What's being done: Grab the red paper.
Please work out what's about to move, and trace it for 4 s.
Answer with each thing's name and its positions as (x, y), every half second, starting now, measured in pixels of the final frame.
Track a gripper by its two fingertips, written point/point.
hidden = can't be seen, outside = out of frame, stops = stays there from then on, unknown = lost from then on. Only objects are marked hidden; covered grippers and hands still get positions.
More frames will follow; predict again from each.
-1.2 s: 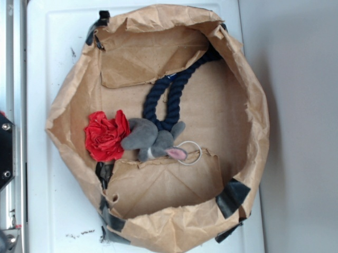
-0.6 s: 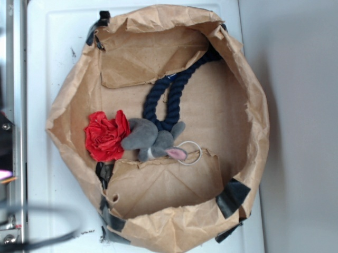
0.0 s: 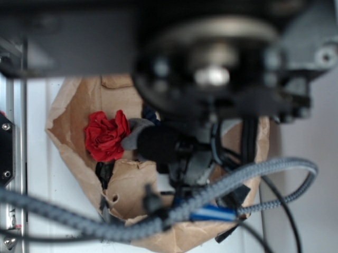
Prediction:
crumpled red paper: (107, 136) (107, 136) (107, 136) (107, 136) (107, 137) (105, 135) (98, 132) (84, 129) (77, 119)
gray plush bunny: (153, 140) (153, 140) (153, 140) (153, 140) (152, 140) (148, 142) (145, 140) (144, 131) (142, 131)
robot gripper: (193, 100)/(177, 177) (166, 98)/(158, 160) (135, 104)/(129, 157) (137, 108)/(120, 158) (134, 112)/(111, 157) (125, 116)/(106, 152) (118, 116)/(98, 149) (107, 115)/(81, 149) (98, 101)/(73, 142)

